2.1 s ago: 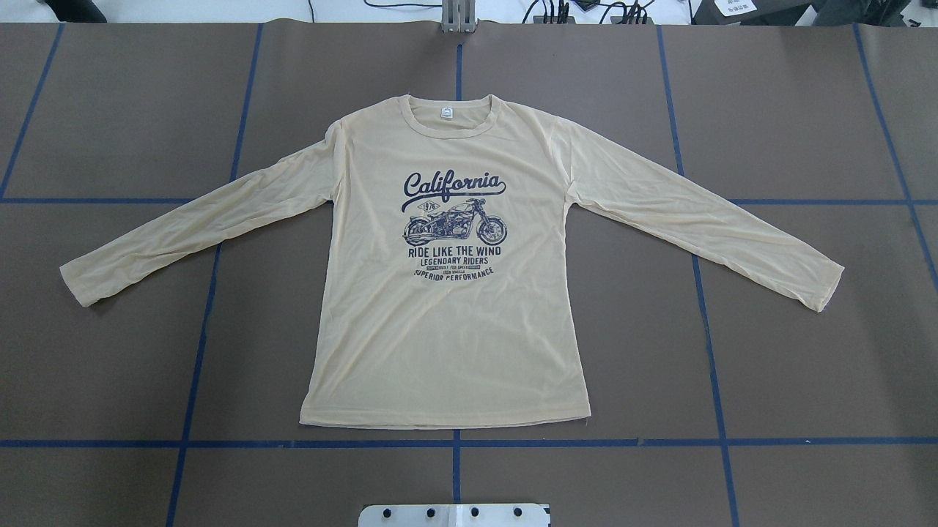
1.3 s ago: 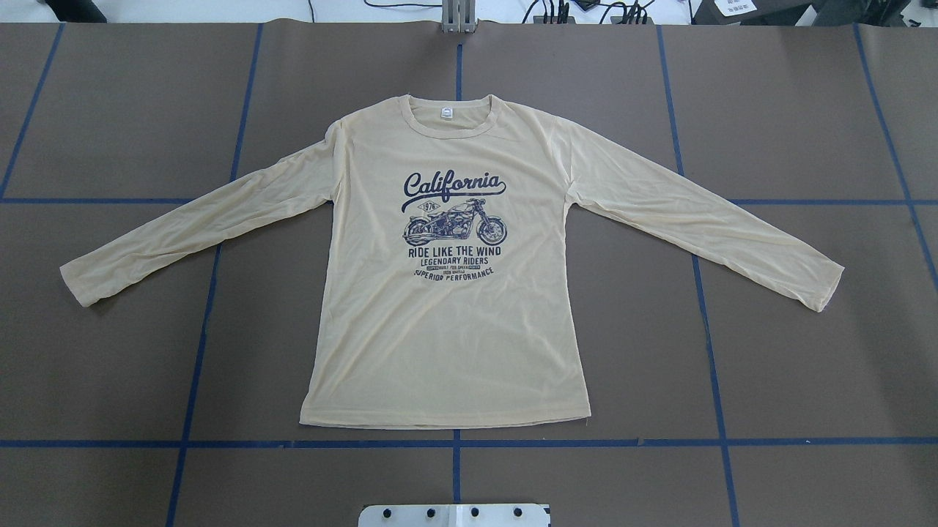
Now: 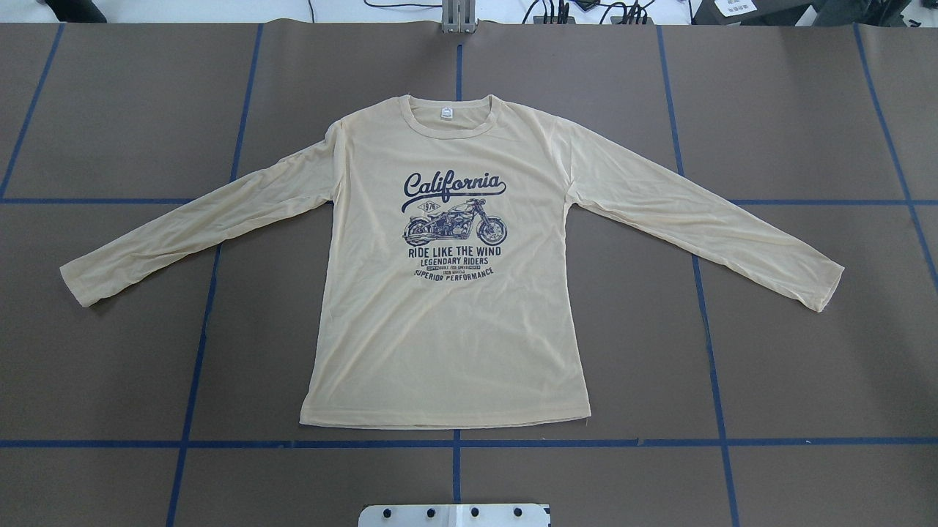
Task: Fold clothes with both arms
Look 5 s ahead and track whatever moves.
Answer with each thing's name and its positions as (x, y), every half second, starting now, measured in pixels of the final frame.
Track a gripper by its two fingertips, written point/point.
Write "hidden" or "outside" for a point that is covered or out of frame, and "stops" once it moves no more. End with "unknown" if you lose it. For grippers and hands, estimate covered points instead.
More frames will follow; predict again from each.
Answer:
cream long-sleeve shirt: (451, 258) (451, 258) (451, 258) (451, 258) (451, 258) (451, 258) (451, 258) (452, 257) (453, 256) (442, 255) (427, 254)
robot's right gripper: outside (883, 199)/outside (836, 233)/(884, 227) (819, 250)/(857, 244) (814, 261)/(850, 255) (823, 271)/(855, 266) (822, 275)/(850, 270) (828, 274)/(838, 272) (825, 254)/(826, 254) (751, 176)/(752, 176) (569, 148)/(570, 148)

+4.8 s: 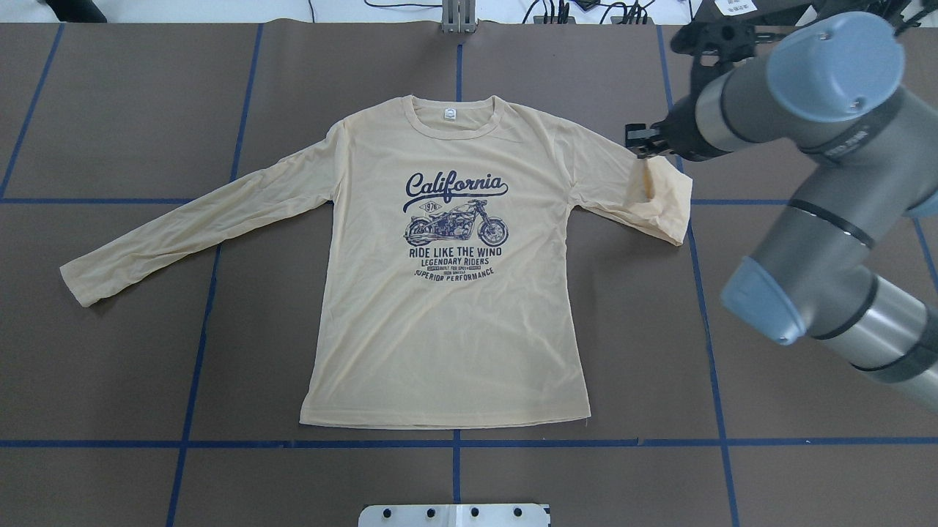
cream long-sleeve shirt: (434, 253) (419, 255) (415, 258) stops
robot's left gripper: outside outside outside outside outside outside outside/(26, 194) (20, 218)/(65, 233) (50, 246)/(82, 251) (64, 258)/(94, 262) (66, 264)/(96, 268)
robot's right gripper: (635, 151)/(637, 152) (465, 137)/(466, 137) (362, 118)/(363, 119) (315, 130)/(318, 130) (266, 106)/(317, 119) (325, 71)/(387, 88) (494, 95)/(560, 102) (669, 118)/(737, 114) (746, 126)/(814, 118) (755, 125)/(823, 116) (754, 124)/(823, 115)

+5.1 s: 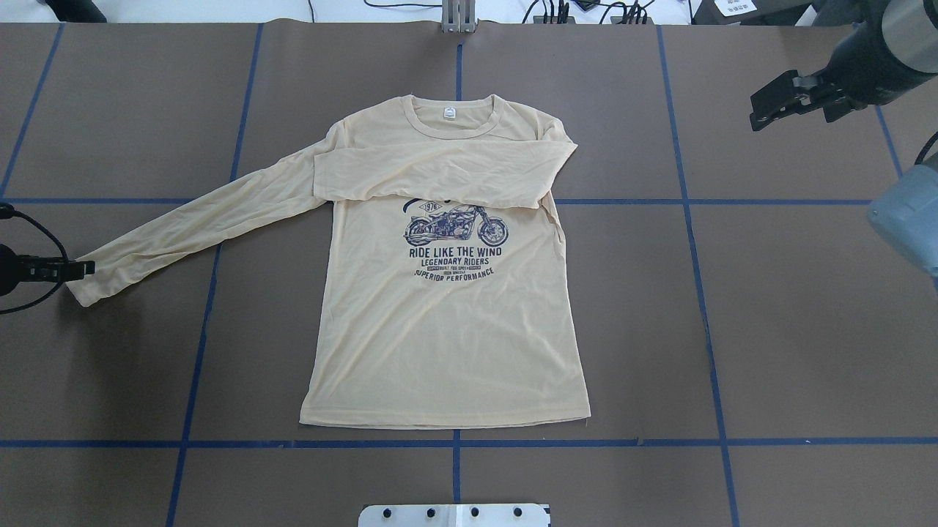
cream long-sleeve shirt: (412, 261) (412, 261) (412, 261) (414, 260) (421, 259) (430, 259) (439, 259) (445, 263) stops
robot's left gripper: (66, 264)/(96, 268) (66, 265)/(95, 269) (79, 267)/(88, 269) (87, 266)/(88, 266) (156, 201)/(157, 201) (272, 126)/(273, 126) (401, 90)/(403, 90) (503, 111)/(505, 111) (551, 132)/(553, 131) (533, 140)/(570, 119) (519, 153)/(573, 133)
robot's right gripper: (754, 124)/(823, 115) (754, 124)/(823, 115) (754, 124)/(823, 115) (753, 123)/(821, 114) (752, 122)/(821, 114) (752, 123)/(821, 115) (772, 125)/(839, 116) (863, 131)/(928, 117) (886, 131)/outside (886, 130)/outside (875, 125)/outside

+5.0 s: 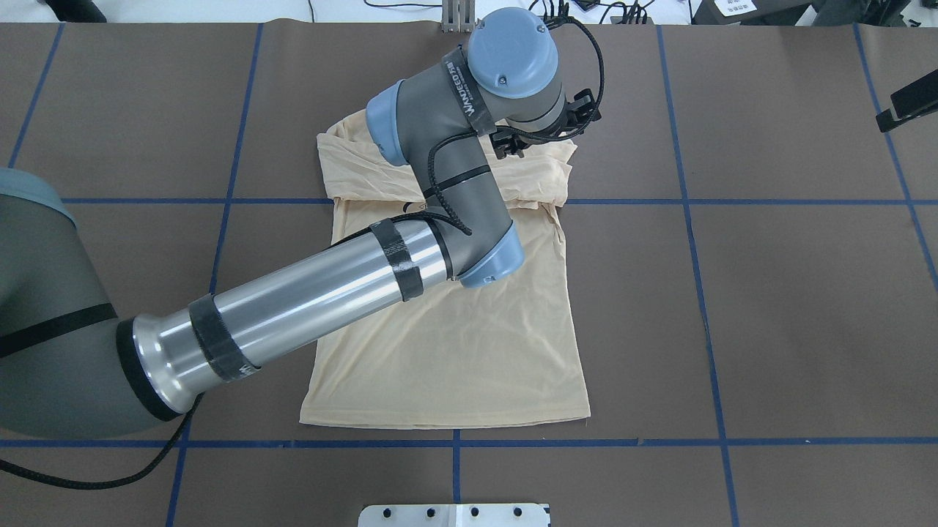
robot's left gripper: (524, 149)/(578, 128) (419, 190)/(476, 184) (323, 228)/(380, 229) (295, 297)/(349, 297) (289, 372)/(340, 370) (296, 391)/(336, 390) (302, 397)/(336, 397) (308, 412)/(340, 412) (305, 415)/(332, 415) (307, 415)/(325, 415) (320, 413)/(320, 413)
robot's right gripper: (878, 125)/outside (784, 150)/(849, 151) (669, 233)/(735, 239) (613, 317)/(679, 323) (612, 334)/(678, 338) (611, 334)/(677, 338) (610, 335)/(676, 339) (611, 335)/(677, 339) (610, 335)/(676, 339) (609, 335)/(675, 340) (596, 354)/(660, 357)

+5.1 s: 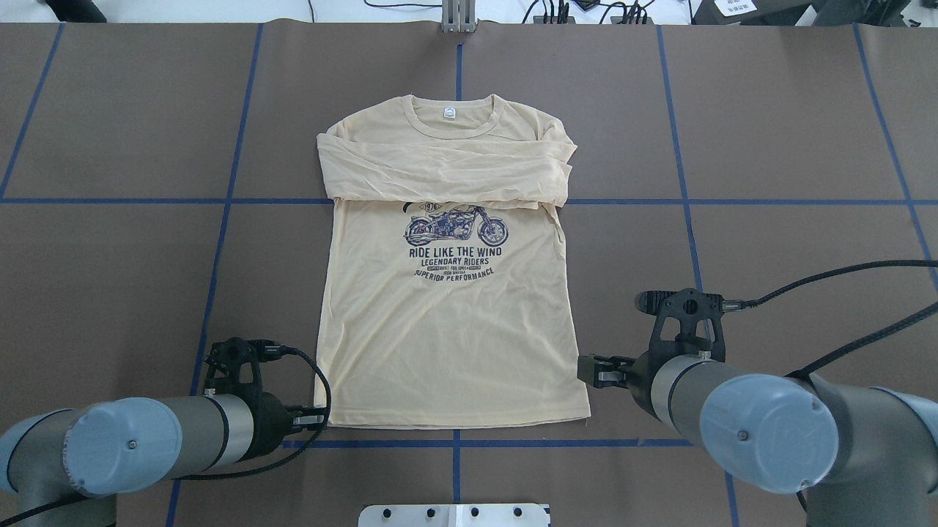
cream long-sleeve shirt: (447, 265) (447, 265) (447, 265) (447, 265) (447, 265) (447, 265) (447, 265) (447, 265) (448, 265) (448, 265) (452, 285)
robot's right gripper: (591, 361)/(654, 364) (556, 390)/(603, 391) (559, 400)/(590, 400) (564, 400)/(594, 399) (569, 400)/(594, 400) (569, 400)/(591, 400) (571, 401)/(594, 401) (573, 403)/(591, 403) (573, 404)/(588, 404) (581, 399)/(582, 399) (600, 411)/(601, 411)

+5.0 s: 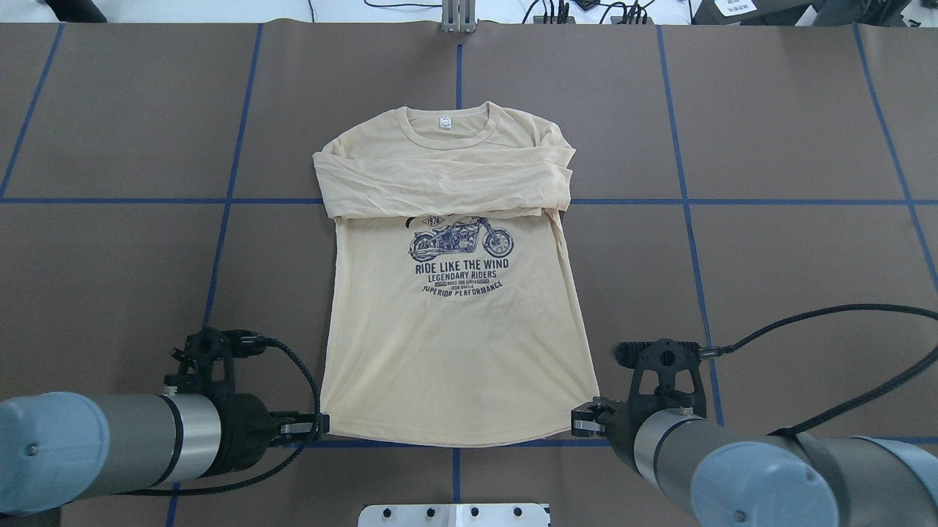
cream long-sleeve shirt: (451, 280) (457, 346) (458, 317) (458, 274) (460, 260) stops
robot's left gripper: (328, 419)/(328, 419) (291, 452)/(292, 452) (291, 396)/(292, 396) (328, 278)/(329, 277) (325, 211)/(325, 211) (333, 196)/(334, 196) (338, 194)/(339, 194) (326, 183)/(349, 180) (279, 230)/(328, 228) (315, 305)/(355, 299) (330, 315)/(355, 311)
robot's right gripper: (597, 407)/(598, 407) (628, 468)/(629, 468) (631, 394)/(632, 394) (609, 268)/(610, 268) (606, 192)/(607, 192) (581, 165)/(582, 165) (584, 160)/(585, 161) (573, 131)/(617, 141) (576, 127)/(630, 136) stops

